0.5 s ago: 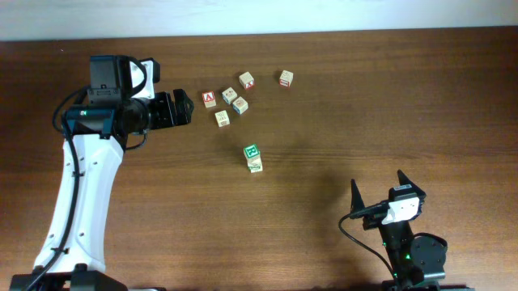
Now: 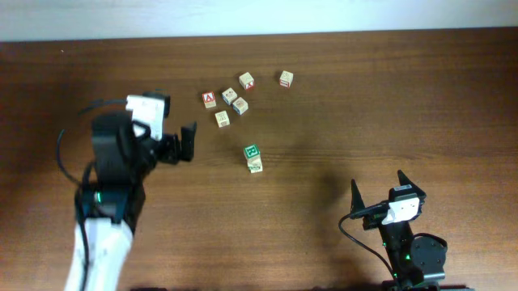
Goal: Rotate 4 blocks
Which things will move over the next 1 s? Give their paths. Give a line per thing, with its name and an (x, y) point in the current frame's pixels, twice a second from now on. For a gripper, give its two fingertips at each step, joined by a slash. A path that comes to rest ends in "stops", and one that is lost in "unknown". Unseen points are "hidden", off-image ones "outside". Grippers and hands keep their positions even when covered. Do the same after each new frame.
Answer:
robot's left gripper: (151, 115)/(193, 123) (135, 181)/(179, 183) (134, 182)/(179, 185)

